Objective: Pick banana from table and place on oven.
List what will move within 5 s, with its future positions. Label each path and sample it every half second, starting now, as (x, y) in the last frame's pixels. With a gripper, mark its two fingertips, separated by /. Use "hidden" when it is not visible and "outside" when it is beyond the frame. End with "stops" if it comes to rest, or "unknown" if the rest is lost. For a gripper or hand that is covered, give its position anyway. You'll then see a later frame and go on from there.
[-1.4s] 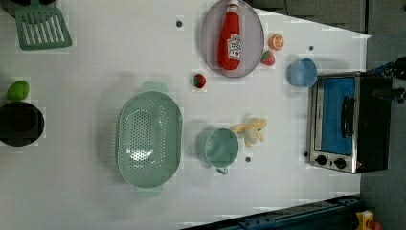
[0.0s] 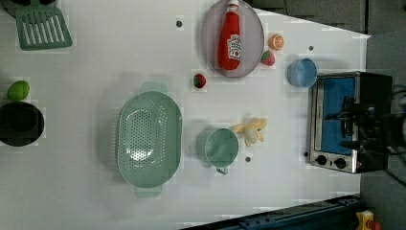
peeled toy banana: (251, 130) (251, 130) (251, 130) (250, 130) (252, 124) (283, 116) (352, 120) (394, 114) (391, 121) (391, 128) (388, 130)
black robot gripper: (325, 118)/(339, 144) (289, 118)/(304, 140) (254, 119)/(270, 137) (234, 126)/(250, 139) (244, 123)/(252, 130) (274, 116)/(283, 125) (344, 119)/(353, 133) (389, 112)/(399, 124) (384, 119)/(393, 128) (383, 127)/(392, 136) (381, 125)/(394, 137)

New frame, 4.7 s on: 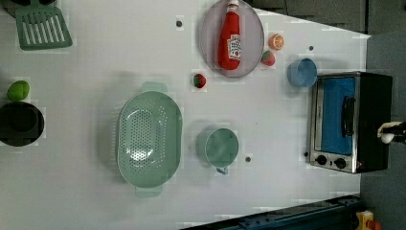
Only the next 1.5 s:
black robot gripper: (382, 130)/(391, 140) (380, 121)/(396, 135) outside outside

